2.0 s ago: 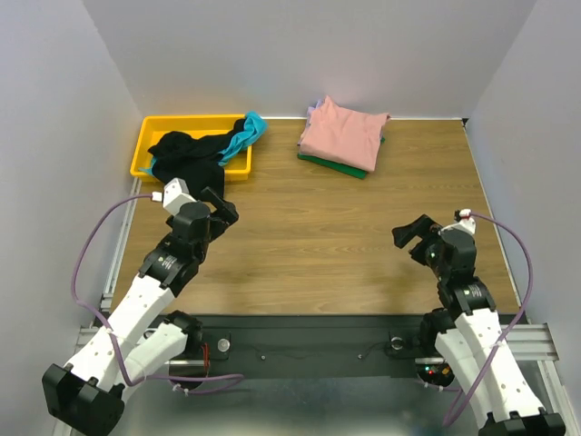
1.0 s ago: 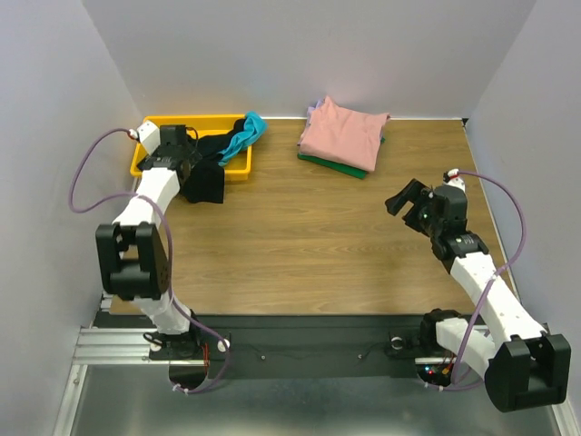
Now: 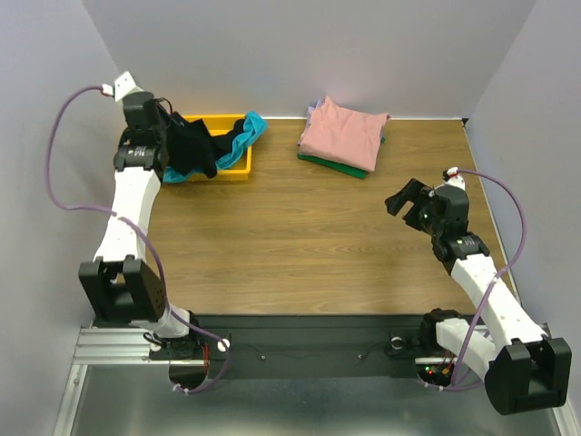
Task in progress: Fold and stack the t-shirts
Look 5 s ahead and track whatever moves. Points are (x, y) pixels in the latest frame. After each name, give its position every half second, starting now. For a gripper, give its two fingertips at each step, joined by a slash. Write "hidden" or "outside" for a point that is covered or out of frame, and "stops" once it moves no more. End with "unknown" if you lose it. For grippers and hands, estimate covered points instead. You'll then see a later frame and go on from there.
black t-shirt: (192, 146) (227, 131) (327, 207) (336, 227) (318, 240) (318, 240) (317, 238) (317, 236) (317, 236) (317, 234) (303, 213)
robot's left gripper: (171, 119)/(171, 119) (206, 61)/(206, 61) (331, 114)/(331, 114) (274, 141)/(284, 139) (224, 202)/(252, 187) (243, 199)/(271, 188) (274, 173)/(302, 168) (307, 179)/(335, 181) (310, 184)/(327, 186) (298, 181)/(298, 181) (201, 132)/(201, 132)
robot's right gripper: (387, 199)/(411, 212) (387, 198)/(411, 210) (400, 197)/(424, 209) (398, 202)/(423, 215) (351, 227)/(379, 231) (347, 259)/(368, 259) (360, 260)/(360, 260) (362, 254)/(362, 254) (361, 256)/(361, 256) (366, 247)/(366, 247) (388, 214)/(388, 214)

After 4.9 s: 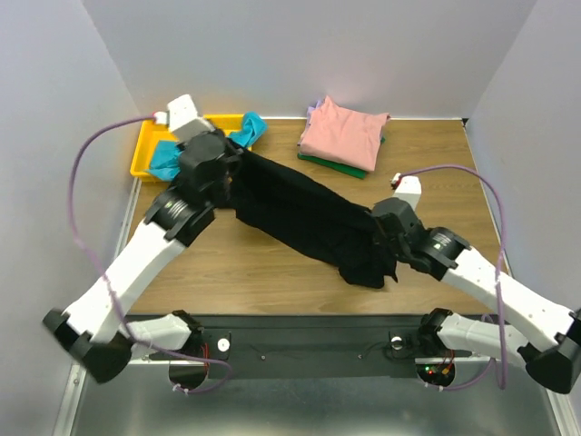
black t-shirt: (309, 214) (279, 206) (289, 205) (302, 205) (312, 202) (310, 245) (296, 254) (299, 265) (301, 272) stops
robot's left gripper: (221, 130)/(221, 130) (122, 123)/(122, 123) (86, 117)/(86, 117) (203, 97)/(203, 97) (145, 76)/(145, 76) (85, 128)/(85, 128) (191, 123)/(191, 123) (190, 167)/(215, 148) (213, 207)/(239, 191) (226, 221)/(251, 206) (222, 219)/(244, 203)
robot's right gripper: (382, 224)/(382, 224) (413, 164)/(413, 164) (441, 146)/(441, 146) (394, 116)/(394, 116) (457, 72)/(457, 72) (534, 145)/(534, 145) (401, 132)/(401, 132) (352, 176)/(383, 171) (381, 227)/(408, 240) (388, 270)/(403, 284) (390, 261)/(407, 277)

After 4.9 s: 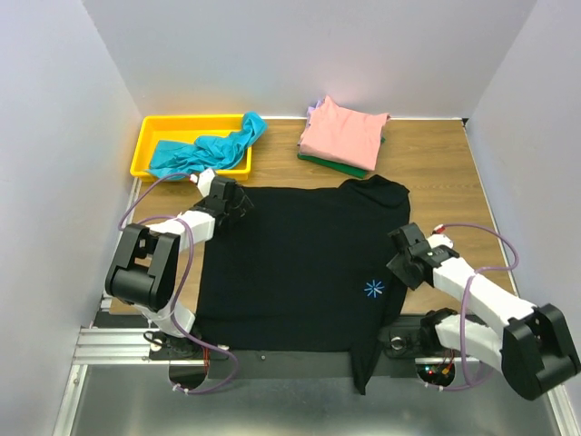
black t-shirt: (303, 270) (307, 263) (311, 257) (315, 253) (315, 253) (316, 247) (316, 240) (316, 232) (317, 231) stops
robot's left gripper: (223, 220)/(246, 204) (219, 218)/(240, 202) (217, 217)/(237, 201) (218, 213)/(238, 196) (230, 220)/(254, 204) (235, 230)/(258, 216) (230, 203)/(252, 189) (223, 223)/(247, 206) (233, 251)/(257, 236) (229, 218)/(253, 203) (200, 267)/(220, 244)
robot's right gripper: (393, 268)/(406, 279) (393, 242)/(414, 264) (425, 220)/(439, 245) (441, 229)/(454, 256) (408, 220)/(429, 241) (385, 230)/(407, 247) (380, 204)/(402, 219) (394, 198)/(415, 213) (382, 224)/(404, 239) (391, 222)/(414, 238) (396, 220)/(417, 239)

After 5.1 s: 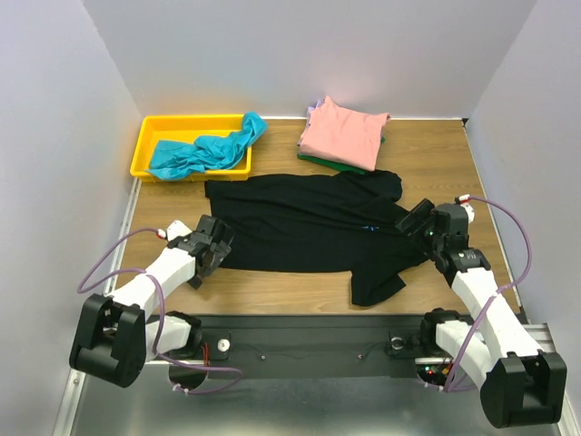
black t-shirt: (319, 228) (319, 228) (319, 228) (320, 228) (323, 228) (324, 227) (324, 227) (324, 227) (323, 227) (329, 210) (317, 195)
robot's left gripper: (200, 278)/(220, 255) (201, 270)/(216, 252) (207, 263)/(217, 252) (223, 252)/(223, 252) (224, 239)/(224, 239) (213, 236)/(213, 236) (212, 235)/(212, 235) (212, 234)/(212, 234) (213, 237)/(213, 237) (210, 208)/(210, 208) (160, 134)/(160, 134)
robot's right gripper: (397, 220)/(418, 239) (398, 219)/(418, 239) (399, 222)/(420, 242) (398, 230)/(419, 250) (391, 245)/(413, 264) (402, 274)/(416, 290) (396, 288)/(408, 303) (388, 286)/(402, 299) (396, 290)/(398, 291) (413, 214)/(413, 214) (495, 115)/(495, 115)

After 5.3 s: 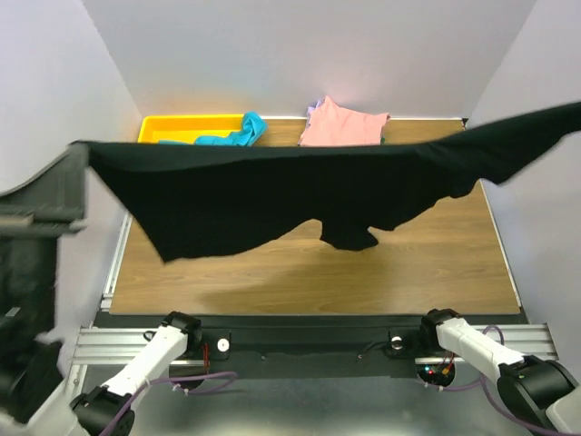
black t-shirt: (304, 187) (306, 235) (319, 277) (318, 274) (315, 258) (314, 256) (314, 265) (315, 275) stops
robot's left gripper: (87, 134)/(87, 134) (81, 128)/(81, 128) (209, 181)/(209, 181) (215, 175)/(215, 175) (207, 163)/(207, 163) (205, 168)/(205, 168) (205, 186)/(205, 186) (199, 197)/(199, 197) (197, 208)/(197, 208) (182, 221)/(204, 200) (199, 207)/(220, 188)
robot's right gripper: outside outside (421, 138)/(421, 138) (392, 150)/(392, 150) (388, 119)/(388, 119) (385, 128)/(385, 128) (396, 184)/(396, 184) (395, 228)/(395, 228) (390, 264)/(391, 265) (384, 253)/(406, 269) (390, 218)/(412, 231)

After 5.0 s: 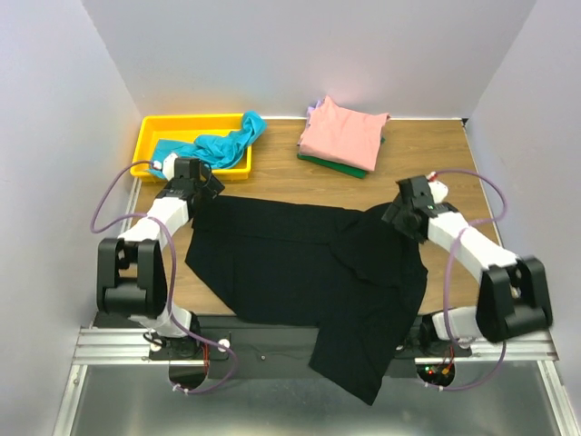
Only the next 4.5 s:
black t-shirt: (315, 277) (315, 277) (315, 277) (316, 277) (315, 277) (315, 277) (318, 261) (321, 243) stops
robot's left gripper: (197, 207)/(219, 187) (206, 209)/(226, 191) (202, 209)/(223, 191) (200, 210)/(221, 192) (198, 211)/(218, 193) (193, 204)/(214, 184) (201, 216)/(221, 198) (202, 208)/(222, 190) (196, 213)/(218, 192) (226, 248)/(247, 237)
robot's right gripper: (390, 219)/(413, 233) (395, 205)/(408, 212) (404, 208)/(404, 208) (418, 208)/(418, 208) (404, 196)/(428, 212) (373, 228)/(397, 242) (379, 212)/(403, 227) (382, 185)/(405, 199) (394, 192)/(419, 208) (391, 225)/(414, 242)

